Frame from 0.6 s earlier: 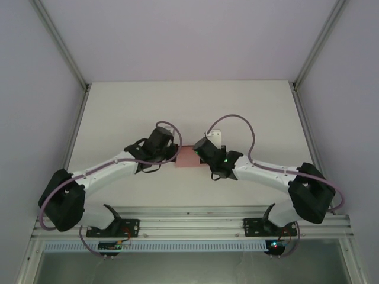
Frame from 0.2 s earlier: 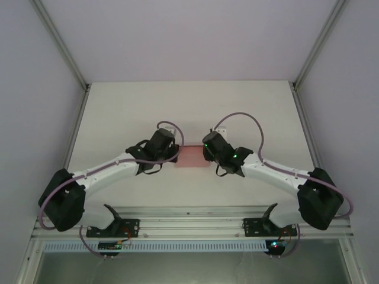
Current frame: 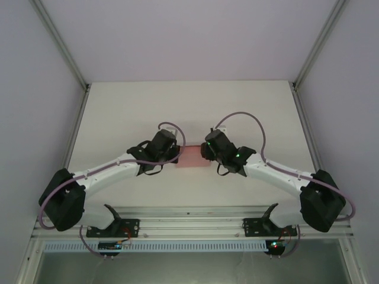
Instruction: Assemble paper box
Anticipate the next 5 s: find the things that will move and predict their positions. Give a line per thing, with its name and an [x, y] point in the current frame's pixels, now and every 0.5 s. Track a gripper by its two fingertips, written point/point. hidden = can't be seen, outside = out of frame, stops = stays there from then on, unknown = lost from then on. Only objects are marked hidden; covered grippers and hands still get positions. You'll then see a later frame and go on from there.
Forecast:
robot's left gripper: [177, 151]/[177, 151] [177, 151]/[177, 151] [177, 151]/[177, 151] [174, 154]/[178, 155] [173, 155]/[181, 158] [164, 147]/[184, 152] [162, 155]/[179, 154] [173, 159]/[179, 157] [178, 155]/[178, 155] [174, 153]/[182, 148] [156, 137]/[172, 132]
robot's right gripper: [203, 146]/[213, 146] [204, 139]/[218, 139] [207, 142]/[218, 143] [206, 144]/[213, 145] [206, 145]/[212, 146] [206, 145]/[212, 147] [206, 145]/[211, 146] [206, 145]/[210, 147] [208, 144]/[210, 145] [207, 143]/[211, 144] [200, 134]/[218, 136]

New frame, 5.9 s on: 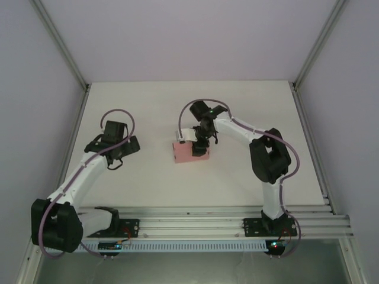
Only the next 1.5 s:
pink paper box: [191, 151] [194, 141] [196, 144] [197, 144]
robot's left gripper: [112, 150]/[133, 142] [108, 150]/[129, 143] [108, 151]/[129, 144] [103, 147]/[124, 140]
robot's right gripper: [191, 152]/[189, 140] [193, 138]/[193, 130] [196, 160]/[195, 140] [211, 134]/[225, 117]

